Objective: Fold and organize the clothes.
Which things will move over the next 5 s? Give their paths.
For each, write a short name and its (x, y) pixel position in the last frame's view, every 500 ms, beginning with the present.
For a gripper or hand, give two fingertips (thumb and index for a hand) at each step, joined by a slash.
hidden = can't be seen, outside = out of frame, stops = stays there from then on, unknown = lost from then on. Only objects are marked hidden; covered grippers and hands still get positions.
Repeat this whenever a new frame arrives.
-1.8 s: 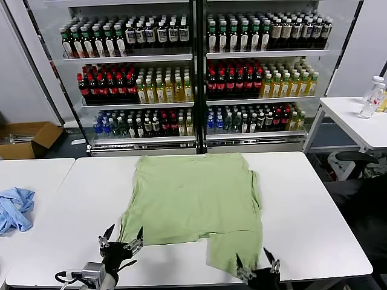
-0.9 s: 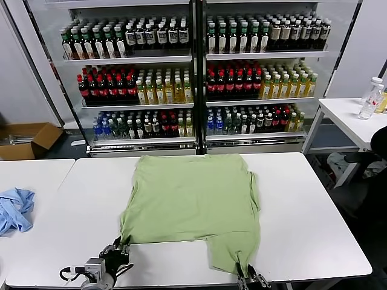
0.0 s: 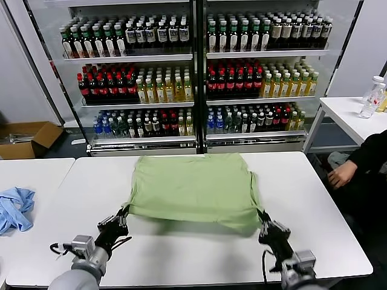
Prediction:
light green shirt: (195, 190) (192, 185) (193, 186) (193, 186) (194, 190) (199, 204) (203, 218) stops
human hand on the left: (328, 175)/(330, 184) (373, 225)/(376, 233) (372, 224)/(375, 232) (371, 223)/(375, 232) (370, 222)/(374, 231) (369, 221)/(372, 230) stops
robot's left gripper: (126, 207)/(128, 208) (132, 197)/(133, 197) (127, 195)/(138, 195) (120, 204)/(135, 204) (130, 210)/(132, 210) (132, 229)/(133, 229) (119, 237)/(129, 238) (117, 208)/(140, 210) (130, 190)/(151, 192) (139, 189)/(150, 189) (146, 189)/(147, 189)
robot's right gripper: (260, 203)/(258, 203) (244, 178)/(242, 178) (253, 181)/(239, 185) (260, 198)/(242, 201) (253, 211)/(247, 212) (267, 234)/(265, 235) (290, 210)/(273, 214) (273, 177)/(251, 179) (252, 168)/(234, 170) (243, 174)/(235, 175) (239, 169)/(238, 169)

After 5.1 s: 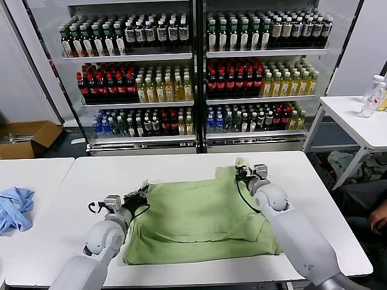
light green shirt: (204, 219) (205, 224) (206, 230) (206, 233) (207, 233) (185, 230) (155, 224) (164, 224) (170, 226) stops
human hand on the left: (368, 221)/(371, 230) (370, 219)/(373, 228) (372, 217)/(376, 226) (362, 218)/(365, 227) (355, 208)/(357, 217) (359, 201)/(362, 210) (363, 196)/(367, 204) (351, 195)/(355, 202) (348, 202)/(350, 211) (345, 197)/(347, 205) (343, 196)/(343, 204)
robot's left gripper: (146, 187)/(147, 187) (146, 188)/(147, 188) (148, 207)/(149, 207) (136, 216)/(148, 217) (134, 231)/(150, 231) (135, 227)/(137, 227) (81, 197)/(83, 197) (146, 193)/(147, 192) (178, 200)/(184, 197) (137, 213)/(155, 206) (131, 223)/(149, 218)
robot's right gripper: (240, 166)/(239, 166) (253, 168)/(252, 168) (265, 204)/(264, 204) (276, 218)/(261, 219) (284, 221)/(259, 223) (288, 215)/(263, 217) (287, 212)/(262, 214) (289, 211)/(263, 213) (289, 213)/(263, 215) stops

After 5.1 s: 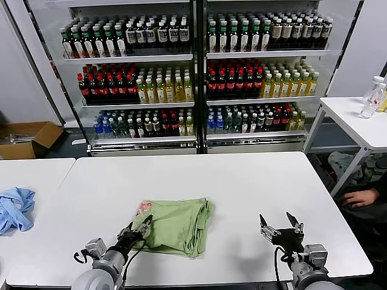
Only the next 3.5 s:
light green shirt: (172, 227) (174, 225) (152, 217) (98, 201) (138, 201) (178, 202) (186, 202) (185, 199)
robot's left gripper: (136, 222)/(151, 218) (146, 215)/(149, 214) (134, 204)/(134, 203) (74, 174)/(75, 173) (166, 188)/(167, 187) (223, 185)/(233, 186) (173, 181)/(196, 180) (137, 194)/(160, 190)
robot's right gripper: (289, 215)/(263, 216) (292, 216)/(266, 216) (295, 213)/(268, 214) (294, 211)/(267, 211) (303, 208)/(276, 208) (296, 205)/(269, 205) (244, 201)/(223, 200) (219, 191)/(211, 190)

